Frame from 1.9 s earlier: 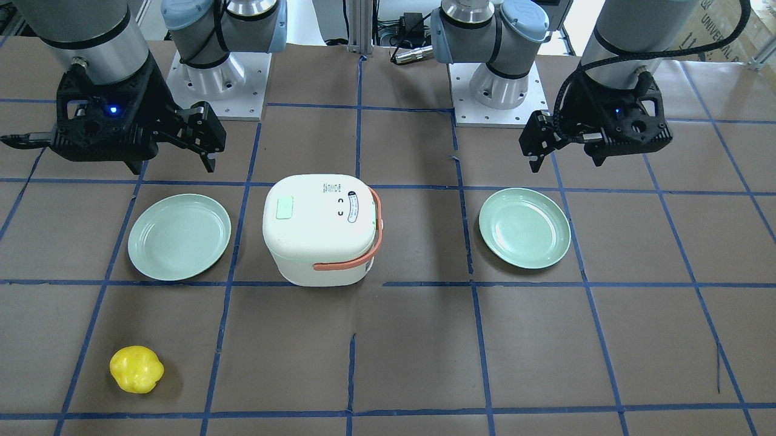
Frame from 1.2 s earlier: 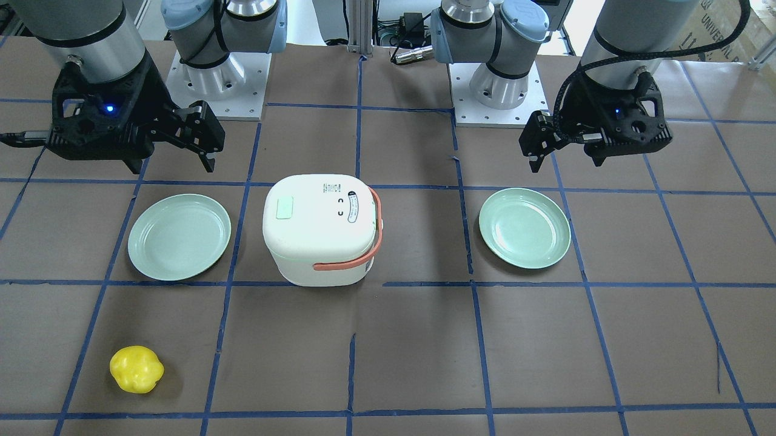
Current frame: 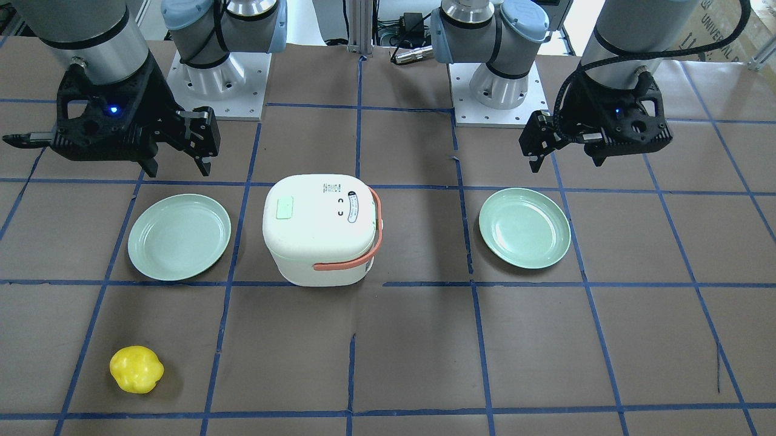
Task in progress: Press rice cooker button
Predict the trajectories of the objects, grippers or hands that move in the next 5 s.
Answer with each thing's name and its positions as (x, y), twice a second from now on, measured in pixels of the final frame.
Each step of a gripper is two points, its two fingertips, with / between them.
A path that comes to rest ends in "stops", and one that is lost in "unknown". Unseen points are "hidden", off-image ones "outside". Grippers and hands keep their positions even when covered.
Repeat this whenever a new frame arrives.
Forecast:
white rice cooker lid: (319, 216) (319, 216) (319, 216) (319, 216) (319, 216) (319, 216) (319, 215) (319, 214) (319, 214) (328, 207) (347, 195)
robot's right gripper: (209, 170)/(151, 171) (228, 167)/(225, 167) (269, 195)/(269, 195) (281, 204)/(281, 204) (282, 206)/(282, 206) (280, 211)/(280, 211) (281, 210)/(281, 210) (283, 210)/(283, 210) (286, 213)/(285, 213) (278, 200)/(267, 200) (224, 180)/(171, 174)

